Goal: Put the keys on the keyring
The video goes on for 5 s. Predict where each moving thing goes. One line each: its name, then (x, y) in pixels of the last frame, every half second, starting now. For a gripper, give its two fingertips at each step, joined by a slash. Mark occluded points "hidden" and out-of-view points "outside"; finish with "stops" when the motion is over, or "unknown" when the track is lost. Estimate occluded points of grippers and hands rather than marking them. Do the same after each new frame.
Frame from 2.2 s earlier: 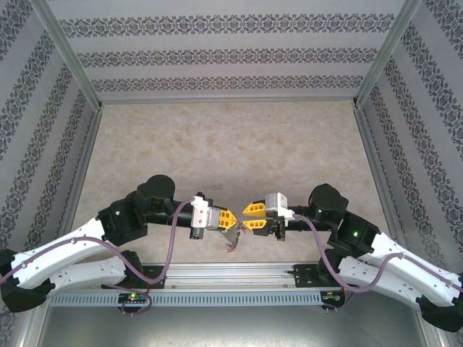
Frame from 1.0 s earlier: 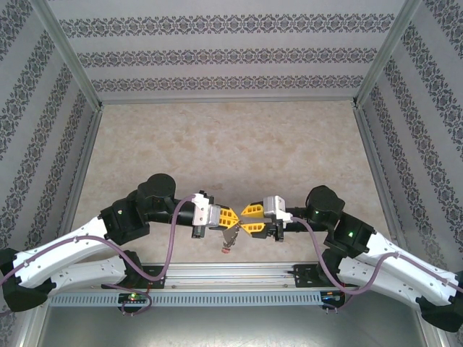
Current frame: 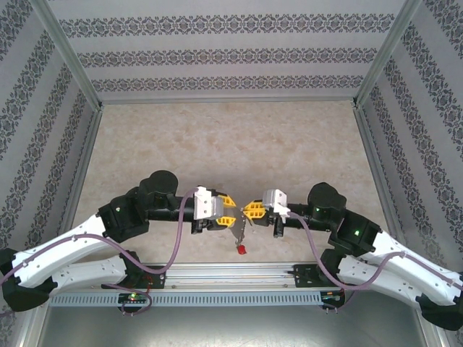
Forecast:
metal keyring plate: (238, 225) (243, 215) (242, 217) (242, 219) (243, 218) (245, 222) (236, 222) (235, 220) (235, 219) (238, 229) (229, 218)
key with red tag: (241, 248) (240, 231) (238, 239) (237, 242) (238, 233) (247, 246) (229, 242) (234, 225) (234, 225) (239, 255) (217, 224)
key with yellow tag: (250, 220) (248, 212) (247, 213) (246, 214) (247, 213) (246, 213) (244, 216) (246, 219) (245, 218) (247, 218) (241, 216)
robot's left gripper: (235, 207)/(235, 219) (237, 200)/(238, 213) (243, 201)/(243, 211) (246, 202)/(246, 210) (247, 209)/(247, 209) (244, 208)/(244, 208) (241, 208)/(241, 208) stops
robot's right gripper: (244, 212)/(244, 211) (248, 207)/(248, 207) (248, 210)/(248, 209) (247, 211)/(247, 211) (248, 211)/(248, 211) (252, 216)/(255, 203) (244, 219)/(245, 208) (241, 215)/(241, 211) (243, 218)/(243, 212) (242, 214)/(242, 213) (238, 214)/(238, 213)

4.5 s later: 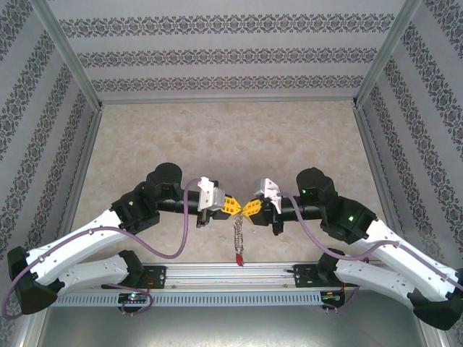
metal keyring plate: (238, 230) (229, 217) (226, 219) (227, 220) (227, 222) (228, 223) (229, 224) (231, 225) stops
key with red tag: (239, 258) (216, 221) (218, 226) (218, 231) (219, 236) (220, 241) (222, 242) (225, 245) (225, 251) (229, 249) (233, 248)
key with yellow tag: (247, 218) (240, 216) (237, 213) (238, 214) (241, 214) (242, 214) (242, 215) stops
robot's right gripper: (242, 214)/(242, 213) (237, 213)/(237, 213) (235, 209)/(235, 206) (235, 206)/(235, 205) (236, 209)/(237, 208) (236, 209)/(236, 208) (234, 210)/(234, 209) (237, 213)/(237, 203) (238, 221)/(237, 208) (236, 222)/(235, 209) (235, 215)/(235, 214)

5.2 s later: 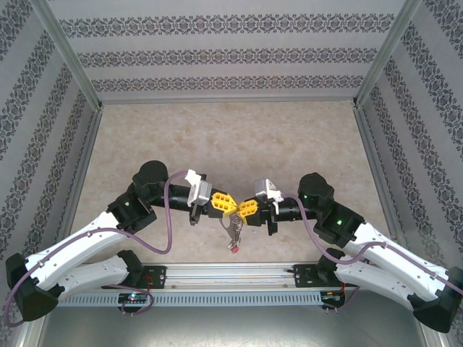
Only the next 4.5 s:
metal keyring plate: (232, 226) (230, 210) (228, 195) (224, 186) (220, 189) (224, 195) stops
key with red tag: (234, 248) (233, 230) (232, 213) (226, 206) (215, 212) (208, 213) stops
key with yellow tag: (242, 218) (238, 203) (234, 188) (231, 179) hidden hidden hidden (255, 207) stops
robot's left gripper: (236, 207)/(236, 207) (237, 199)/(237, 199) (231, 185)/(235, 197) (195, 177)/(211, 191) (185, 181)/(204, 195) (186, 182)/(205, 197) (188, 183)/(208, 199) (192, 184)/(213, 201) (167, 175)/(194, 185) (138, 167)/(165, 169)
robot's right gripper: (235, 214)/(235, 213) (243, 199)/(243, 199) (240, 188)/(240, 187) (228, 175)/(229, 175) (224, 172)/(224, 171) (244, 196)/(244, 196) (251, 201)/(252, 200) (248, 189)/(268, 179) (290, 167)/(317, 163) (299, 161)/(323, 161)

